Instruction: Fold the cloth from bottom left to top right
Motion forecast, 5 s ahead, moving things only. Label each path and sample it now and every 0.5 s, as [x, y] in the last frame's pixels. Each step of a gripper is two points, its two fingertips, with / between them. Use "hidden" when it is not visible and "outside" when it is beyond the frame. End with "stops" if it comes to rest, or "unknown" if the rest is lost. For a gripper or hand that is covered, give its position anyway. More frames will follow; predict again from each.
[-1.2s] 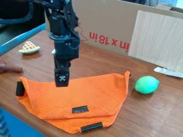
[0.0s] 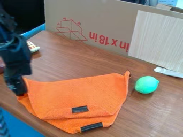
orange cloth with black tape: [77, 100] [77, 100] [77, 100] [77, 100] [77, 100] [73, 99] [70, 98] [67, 97] [65, 96] [64, 95] [70, 93]
black robot gripper: [21, 95]/[24, 86] outside outside [11, 96]/[17, 85] [22, 95]/[26, 83] [19, 93]/[22, 86] [22, 88]/[23, 84] [32, 78]/[31, 75] [42, 69]/[39, 67] [54, 61]/[49, 61] [73, 63]/[68, 62]

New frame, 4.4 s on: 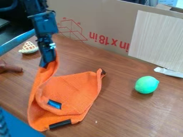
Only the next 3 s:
orange cloth with black tape: [63, 96] [69, 93] [74, 91] [78, 90] [84, 90] [90, 90] [96, 90]
black robot gripper: [51, 61]/[46, 60] [70, 62]/[64, 62] [86, 65]/[80, 63] [98, 68]/[90, 66] [111, 72]/[96, 68] [117, 72]/[103, 68] [123, 73]/[110, 68]

